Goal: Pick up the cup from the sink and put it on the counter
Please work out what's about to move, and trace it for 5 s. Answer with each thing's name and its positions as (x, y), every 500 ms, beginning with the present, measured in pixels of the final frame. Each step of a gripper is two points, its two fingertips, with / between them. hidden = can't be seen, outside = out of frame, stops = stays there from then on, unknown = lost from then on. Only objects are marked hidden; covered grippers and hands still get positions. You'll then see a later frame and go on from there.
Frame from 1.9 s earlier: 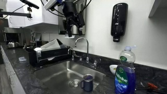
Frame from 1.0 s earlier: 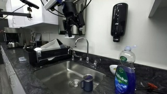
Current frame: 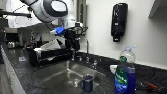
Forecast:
dark blue lidded mug: (88, 83) (88, 83) (88, 83) (88, 83) (88, 83) (88, 83) (88, 83) (88, 83) (87, 83) (87, 81) (86, 74)
gripper: (77, 56)/(70, 54) (75, 67)/(69, 63) (75, 68)/(69, 64) (74, 75)/(68, 71) (77, 80)/(71, 76) (80, 85)/(74, 80) (83, 87)/(78, 81) (83, 87)/(79, 83) (82, 86)/(81, 85) (82, 85)/(81, 84) (82, 79)/(81, 78)

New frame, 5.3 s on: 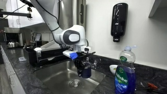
dark blue lidded mug: (85, 70) (81, 69) (76, 69) (81, 71) (83, 72) (84, 73) (84, 74) (84, 74) (86, 74) (91, 76) (100, 84)
gripper: (80, 74)/(79, 73) (74, 69)/(73, 68) (68, 69)/(68, 68) (72, 71)/(72, 70) (73, 72)/(74, 71) (74, 72)/(75, 71) (74, 73)/(75, 71) (74, 73)/(75, 71) (74, 73)/(75, 72) (81, 74)/(82, 73) (89, 82)/(90, 80)

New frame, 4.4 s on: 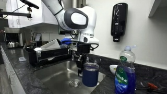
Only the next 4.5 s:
dark blue lidded mug: (89, 75) (98, 82) (103, 86) (104, 88) stops
gripper: (80, 73)/(80, 72) (87, 80)/(88, 78) (92, 84)/(93, 83) (93, 85)/(94, 83) (92, 86)/(93, 84) (92, 88)/(95, 81) (87, 83)/(91, 75) (78, 71)/(81, 65) (76, 61)/(74, 58) (77, 54)/(70, 53)

